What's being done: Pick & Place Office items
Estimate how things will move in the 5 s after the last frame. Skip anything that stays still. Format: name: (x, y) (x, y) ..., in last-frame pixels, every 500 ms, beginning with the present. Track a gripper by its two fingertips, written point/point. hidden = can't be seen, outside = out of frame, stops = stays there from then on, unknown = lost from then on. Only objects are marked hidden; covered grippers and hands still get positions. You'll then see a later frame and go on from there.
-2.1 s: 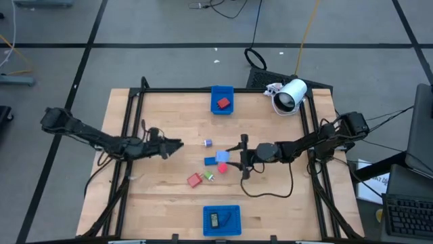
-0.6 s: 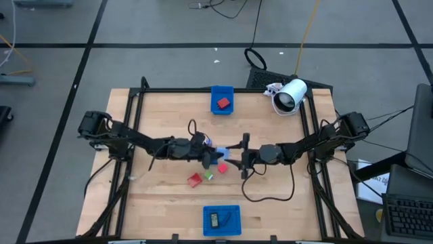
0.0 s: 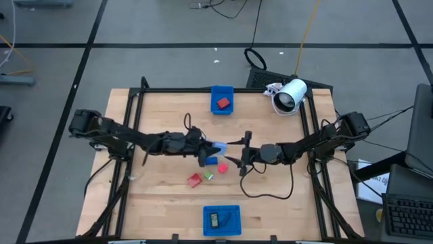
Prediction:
light blue charger: (220, 148) (203, 137) (198, 129) (208, 112) (219, 100) (216, 100) (216, 102) stops
robot's left gripper: (219, 145)/(221, 148) (201, 132)/(204, 136) (197, 129)/(199, 132) (206, 108)/(209, 111) (216, 98)/(220, 100) (213, 95)/(218, 97) (213, 97)/(219, 99) (214, 96)/(222, 100) (202, 106)/(210, 114) (199, 131)/(203, 141) (191, 138)/(193, 148)
robot's right gripper: (225, 156)/(226, 144) (235, 161)/(234, 149) (252, 155)/(251, 144) (251, 150)/(251, 140) (251, 151)/(251, 141) (251, 151)/(251, 141) (251, 151)/(251, 141) (251, 151)/(251, 141) (251, 151)/(250, 141) (250, 152)/(250, 142) (239, 166)/(237, 156)

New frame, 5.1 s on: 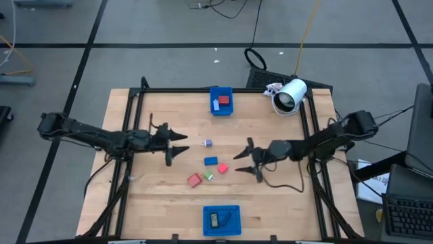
small pink charger: (223, 167) (223, 168) (223, 169) (223, 171) (223, 171) (224, 171) (228, 166) (227, 157) (227, 153) (226, 151) (225, 148)
robot's left gripper: (188, 137)/(190, 147) (184, 138)/(186, 147) (184, 138)/(186, 147) (184, 138)/(186, 147) (184, 139)/(186, 147) (184, 139)/(186, 147) (184, 139)/(186, 147) (187, 142)/(188, 149) (194, 143)/(196, 151) (211, 151)/(212, 163) (220, 146)/(222, 158)
robot's right gripper: (235, 169)/(233, 159) (220, 171)/(219, 160) (224, 175)/(222, 164) (224, 175)/(223, 167) (224, 174)/(223, 168) (224, 173)/(223, 167) (231, 170)/(230, 163) (230, 162)/(229, 156) (227, 155)/(228, 148) stops

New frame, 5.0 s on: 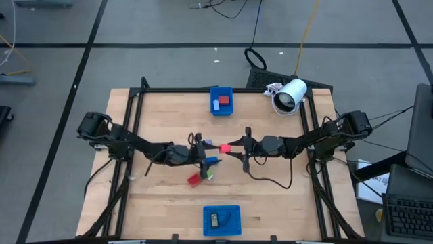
small pink charger: (225, 148) (225, 152) (224, 152) (224, 152) (222, 147) (218, 131) (223, 114) (226, 105) (224, 105) stops
robot's left gripper: (220, 146)/(222, 158) (220, 145)/(223, 156) (222, 145)/(224, 156) (222, 148)/(223, 154) (221, 143)/(222, 149) (214, 129)/(216, 135) (219, 110)/(221, 115) (224, 104)/(228, 108) (220, 105)/(225, 108) (218, 102)/(227, 109) (218, 105)/(226, 115)
robot's right gripper: (226, 153)/(227, 147) (226, 155)/(226, 148) (226, 156)/(226, 149) (226, 156)/(226, 149) (227, 156)/(227, 148) (237, 155)/(237, 146) (247, 150)/(247, 142) stops

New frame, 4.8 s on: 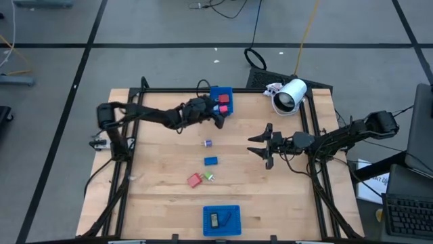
robot's left gripper: (220, 102)/(229, 111) (213, 118)/(218, 132) (200, 131)/(203, 146) (184, 130)/(184, 145) (187, 137)/(189, 148) (201, 156)/(202, 168) (208, 162)/(210, 175) (194, 177)/(196, 188) (188, 176)/(191, 187) (187, 173)/(191, 184) (190, 172)/(192, 181)

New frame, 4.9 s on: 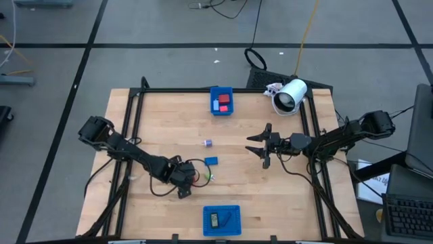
red charger: (192, 179) (200, 167) (213, 150) (224, 133) (227, 113) (222, 98) stops
robot's left gripper: (188, 172)/(191, 182) (200, 163)/(203, 172) (217, 148)/(219, 158) (226, 128)/(227, 137) (226, 108)/(229, 115) (219, 95)/(224, 99) (217, 94)/(223, 98) (217, 94)/(223, 99) (218, 97)/(224, 102) (215, 114)/(219, 122) (209, 133)/(212, 143)

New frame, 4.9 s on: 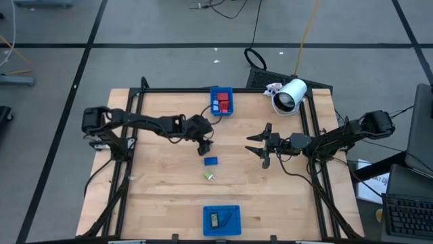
robot's left gripper: (210, 131)/(213, 141) (207, 137)/(209, 147) (207, 140)/(209, 149) (207, 139)/(209, 149) (207, 138)/(210, 147) (211, 150)/(213, 161) (212, 154)/(213, 164) (211, 156)/(212, 166) (212, 159)/(212, 165) (212, 159)/(212, 165) (213, 152)/(214, 159)

